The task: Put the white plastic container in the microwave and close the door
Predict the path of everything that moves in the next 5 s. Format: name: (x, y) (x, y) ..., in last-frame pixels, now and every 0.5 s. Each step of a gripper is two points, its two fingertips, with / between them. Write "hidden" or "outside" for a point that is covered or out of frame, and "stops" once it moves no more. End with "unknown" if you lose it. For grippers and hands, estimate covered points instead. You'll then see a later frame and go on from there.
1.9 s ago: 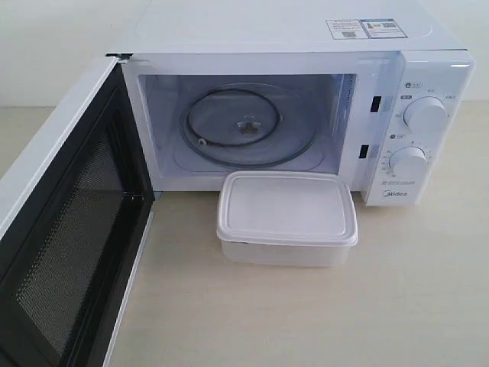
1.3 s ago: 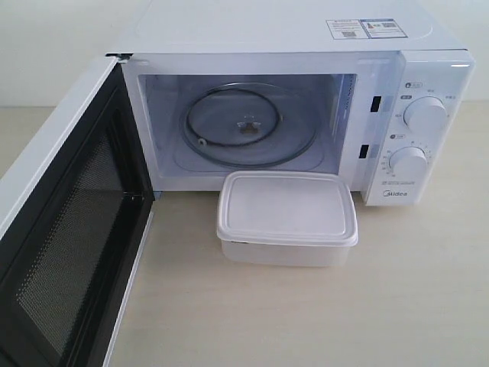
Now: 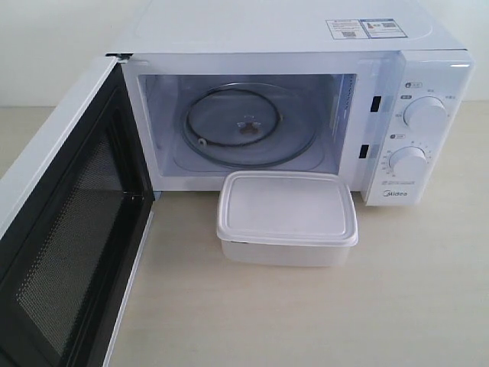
white plastic container: (287, 218) (287, 218) (287, 218) (287, 218) (287, 218) (287, 218) (287, 218) (289, 217) (289, 217) (291, 217) (290, 196)
robot's right gripper: outside (462, 92)/(462, 92) (429, 203)/(429, 203) (349, 184)/(349, 185) (284, 223)/(284, 223) (256, 226)/(261, 263) (267, 222)/(269, 268) (281, 208)/(279, 253) (287, 226)/(287, 252) (287, 231)/(288, 247) (296, 219)/(296, 225)

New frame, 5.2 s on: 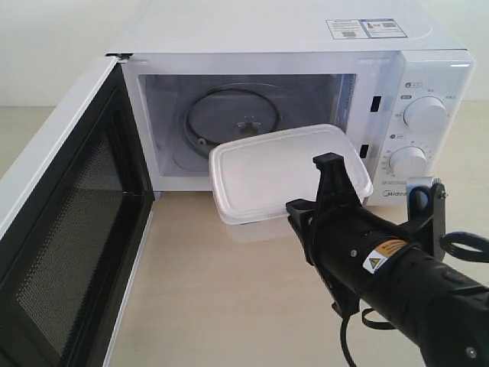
white plastic container: (289, 183) (270, 182) (251, 182) (243, 165) (240, 140) (240, 128) (239, 124) (238, 126) (238, 126) (238, 126) (238, 121)
robot's right gripper: (293, 205)/(294, 211) (253, 219)/(255, 225) (251, 218)/(254, 224) (249, 187)/(251, 193) (234, 154)/(236, 160) (236, 132)/(237, 138) (234, 131)/(237, 141) (216, 98)/(230, 136) (234, 147)/(234, 147) (217, 148)/(217, 148) (234, 133)/(234, 133)

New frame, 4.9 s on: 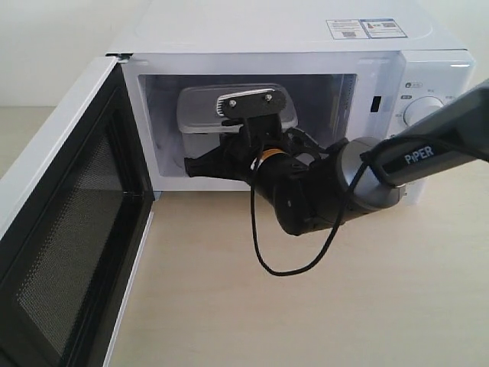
robot's right gripper: (225, 138)/(225, 138) (241, 135)/(241, 135) (214, 137)/(214, 137) (236, 202)/(236, 202) (315, 263)/(315, 263) (356, 318)/(356, 317) (355, 317)/(355, 316) (377, 277)/(377, 277) outside outside outside

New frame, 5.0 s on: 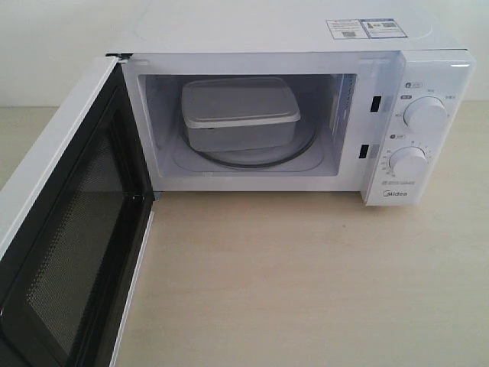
microwave door: (73, 229) (73, 229) (73, 229) (74, 229) (75, 229) (75, 229) (75, 229) (74, 229) (73, 229) (76, 229) (136, 222)
robot's left gripper: outside outside outside outside outside outside outside outside outside outside (71, 186)/(73, 188)

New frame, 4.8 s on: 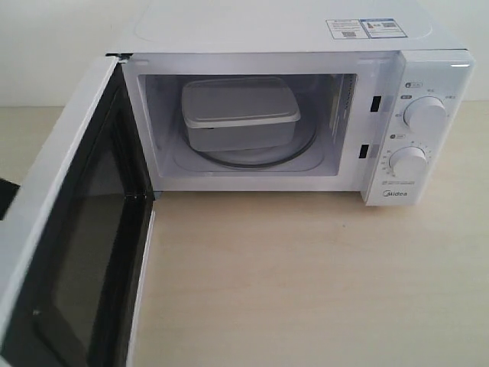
microwave door: (82, 230) (217, 209) (252, 167) (253, 150) (253, 137) stops
robot's left gripper: (34, 207)/(37, 208) (80, 157)/(82, 158) (82, 166)/(84, 167) (82, 167)/(84, 169) (82, 167)/(84, 169) (82, 167)/(84, 169) (87, 159)/(89, 160) (87, 161)/(89, 162) (87, 165)/(89, 166) stops
robot's right gripper: outside outside outside outside outside outside outside (407, 15)/(407, 15) (323, 84)/(324, 85) (309, 96)/(309, 96) (314, 83)/(314, 83)

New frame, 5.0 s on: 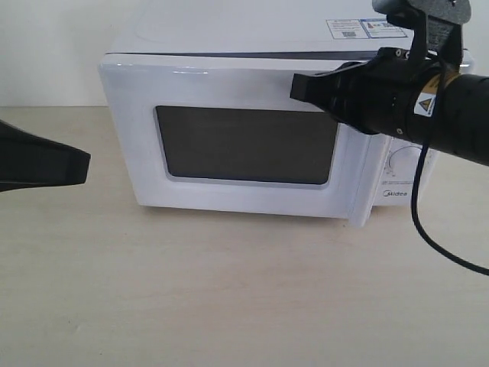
robot's left gripper: (87, 165)/(89, 166) (87, 165)/(89, 166) (87, 165)/(89, 166) (87, 163)/(88, 164) (87, 161)/(88, 162) (57, 139)/(59, 140) (22, 123)/(21, 125) outside outside stops
robot's right gripper: (314, 83)/(314, 83) (318, 83)/(318, 83) (323, 90)/(323, 90) (327, 88)/(328, 88) (338, 98)/(338, 98) (399, 102)/(399, 102) (422, 171)/(422, 171) stops

